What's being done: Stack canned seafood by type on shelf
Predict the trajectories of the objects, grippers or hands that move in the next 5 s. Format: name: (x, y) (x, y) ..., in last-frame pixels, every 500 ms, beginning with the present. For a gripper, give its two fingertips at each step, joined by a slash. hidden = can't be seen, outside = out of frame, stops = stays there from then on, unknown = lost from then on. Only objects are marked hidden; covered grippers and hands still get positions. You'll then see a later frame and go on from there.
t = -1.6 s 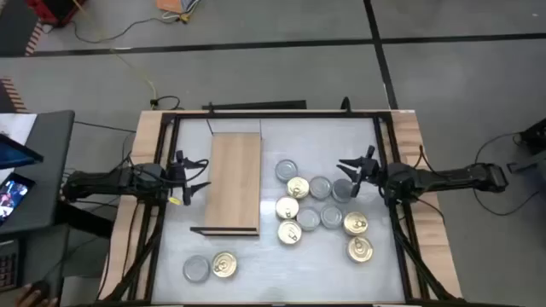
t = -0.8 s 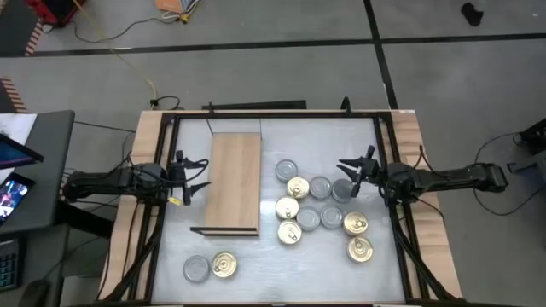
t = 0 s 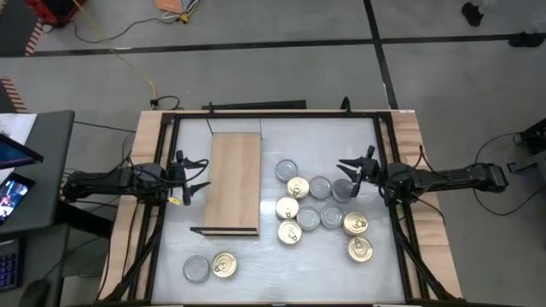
robot's left gripper: (207, 167)/(210, 182) (207, 167)/(210, 182) (208, 165)/(211, 181) (207, 159)/(210, 173) (207, 159)/(209, 173) (209, 168)/(211, 182) (208, 165)/(210, 178) (213, 165)/(214, 180) (224, 183)/(223, 201) (223, 212)/(222, 230) (219, 245)/(215, 264)
robot's right gripper: (337, 165)/(339, 160) (337, 165)/(339, 160) (337, 165)/(339, 160) (337, 164)/(339, 159) (337, 163)/(339, 159) (338, 160)/(340, 156) (340, 156)/(342, 151) (337, 162)/(338, 158) (332, 173)/(333, 168) (321, 174)/(322, 169) (309, 177)/(310, 172)

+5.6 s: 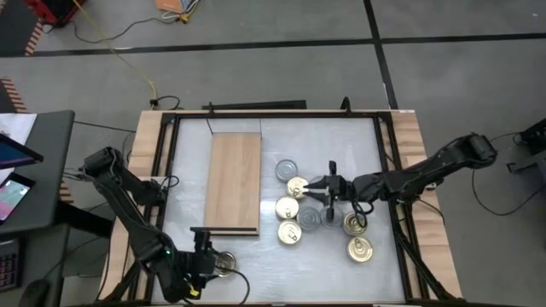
gold pull-tab can: (224, 264) (236, 260) (248, 255) (259, 249) (269, 241) stops
robot's left gripper: (221, 258)/(218, 277) (226, 267)/(223, 282) (228, 262)/(224, 275) (264, 253)/(259, 266) (281, 246)/(277, 259) (256, 240)/(254, 255) (243, 216)/(245, 230) (235, 219)/(235, 226) (224, 223)/(224, 223) (210, 230)/(210, 230) (211, 223)/(212, 229)
robot's right gripper: (303, 194)/(303, 188) (305, 196)/(306, 190) (305, 195)/(306, 189) (306, 199)/(307, 193) (313, 218)/(313, 212) (306, 224)/(306, 218) (302, 222)/(302, 215) stops

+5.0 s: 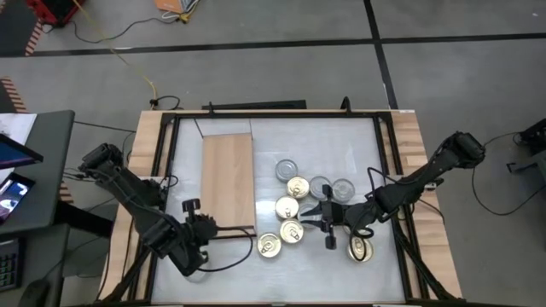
gold pull-tab can: (298, 188) (298, 188) (298, 188) (298, 188) (298, 188) (308, 169) (311, 167) (311, 167) (311, 166) (302, 164) (282, 166)
robot's left gripper: (211, 223)/(212, 229) (218, 218)/(220, 231) (234, 222)/(235, 235) (252, 225)/(251, 236) (263, 223)/(260, 234) (249, 195)/(248, 207) (235, 171)/(237, 183) (235, 173)/(237, 186) (232, 176)/(234, 188) (239, 177)/(240, 189) (248, 165)/(251, 180)
robot's right gripper: (301, 222)/(301, 216) (295, 221)/(295, 215) (303, 186)/(305, 181) (306, 182)/(307, 178) (306, 180)/(307, 178) (317, 156)/(317, 155) (320, 156)/(323, 150) (309, 167)/(318, 152) (312, 175)/(320, 161) (309, 171)/(313, 162) (285, 174)/(287, 161)

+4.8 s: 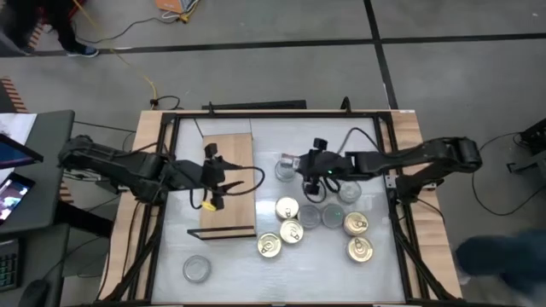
gold pull-tab can: (289, 162) (271, 171) (270, 174) (269, 177) (253, 166) (237, 156) (228, 150) stops
robot's left gripper: (242, 168)/(244, 181) (256, 164)/(259, 185) (268, 164)/(269, 184) (266, 169)/(266, 181) (231, 146)/(232, 157) (225, 142)/(224, 152) (227, 139)/(226, 149) (226, 139)/(226, 150) (225, 144)/(226, 158) (225, 144)/(225, 157) (221, 139)/(223, 152)
robot's right gripper: (294, 170)/(296, 158) (277, 178)/(279, 165) (270, 183)/(271, 170) (270, 182)/(272, 165) (287, 174)/(293, 151) (287, 172)/(294, 150) stops

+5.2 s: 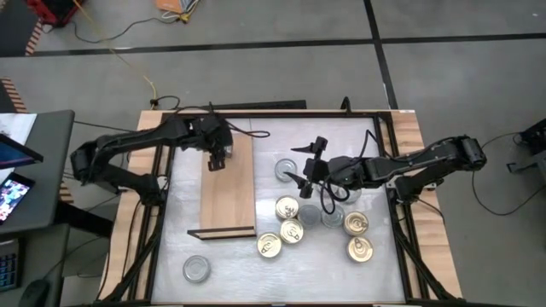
robot's left gripper: (223, 141)/(225, 154) (220, 143)/(220, 153) (228, 131)/(228, 140) (232, 131)/(232, 140) (230, 137)/(230, 146) (231, 140)/(231, 149) (226, 148)/(225, 161) (226, 144)/(228, 158) (232, 170)/(233, 185) (236, 170)/(237, 186) (243, 176)/(243, 190)
robot's right gripper: (284, 170)/(292, 148) (285, 168)/(293, 145) (284, 166)/(292, 144) (284, 167)/(292, 145) (284, 167)/(292, 145) (284, 167)/(292, 145) (284, 167)/(292, 144) (288, 173)/(293, 151) (294, 173)/(300, 159) (292, 167)/(298, 157) (299, 160)/(300, 158)

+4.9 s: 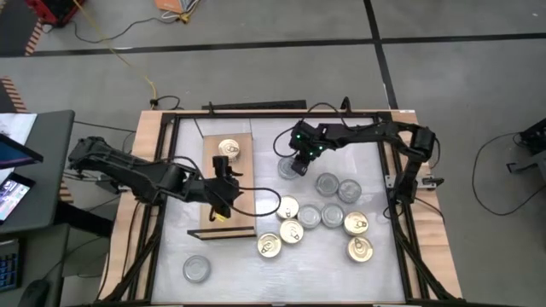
silver can: (288, 169) (296, 165) (302, 154) (310, 150) (320, 148) (327, 148) (334, 149) (336, 147) (322, 148) (287, 162) (271, 169)
robot's left gripper: (243, 176)/(243, 190) (245, 175)/(245, 190) (246, 175)/(246, 190) (245, 176)/(245, 191) (244, 175)/(244, 190) (244, 176)/(243, 190) (245, 174)/(245, 189) (245, 174)/(245, 189) (246, 178)/(246, 193) (255, 162)/(256, 178) (253, 162)/(255, 178)
robot's right gripper: (296, 162)/(298, 158) (304, 155)/(304, 155) (310, 147)/(311, 146) (318, 144)/(319, 144) (328, 144)/(328, 144) (333, 141)/(335, 140) (336, 143)/(344, 133) (336, 161)/(345, 149) (326, 160)/(330, 153) (285, 173)/(286, 163) (272, 182)/(272, 172)

